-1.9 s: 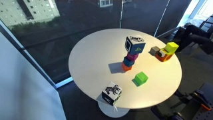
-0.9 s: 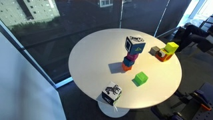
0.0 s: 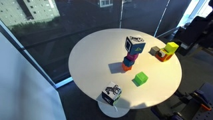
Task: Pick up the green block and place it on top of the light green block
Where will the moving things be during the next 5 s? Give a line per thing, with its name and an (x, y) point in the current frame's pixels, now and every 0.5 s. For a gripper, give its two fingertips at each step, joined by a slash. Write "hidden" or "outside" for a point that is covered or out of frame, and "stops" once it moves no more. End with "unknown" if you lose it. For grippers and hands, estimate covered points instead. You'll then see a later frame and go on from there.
black robot gripper: (182, 55)/(175, 42) (171, 59)/(171, 53) (165, 62)/(171, 56) (159, 65)/(171, 60) (154, 67)/(170, 63) (152, 69)/(168, 64) (150, 70)/(165, 65) (147, 72)/(161, 67) (143, 75)/(156, 70) (140, 79)/(151, 74) (139, 80)/(148, 75)

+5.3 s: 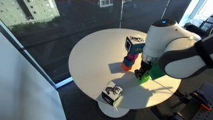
green block: (143, 77) (147, 74) (152, 66) (155, 60) (158, 52) (162, 46) (168, 43) (173, 42) (176, 41) (174, 40) (174, 40)
black robot gripper: (140, 79)/(147, 75) (144, 76)/(151, 71) (149, 68)/(157, 64) (152, 62)/(160, 58) (154, 53)/(163, 51) (158, 47)/(167, 45) (164, 43)/(173, 43) (168, 41)/(178, 42) (172, 40)/(181, 42) (170, 39)/(179, 41) (169, 39)/(179, 41)

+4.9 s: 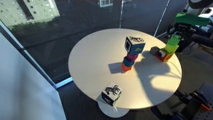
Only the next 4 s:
black robot gripper: (169, 39)/(179, 41) (169, 39)/(179, 42) (166, 38)/(182, 43) (164, 39)/(182, 41) (166, 40)/(181, 41) (170, 43)/(180, 40) (174, 45)/(180, 40) (177, 46)/(180, 39) (180, 46)/(180, 38)

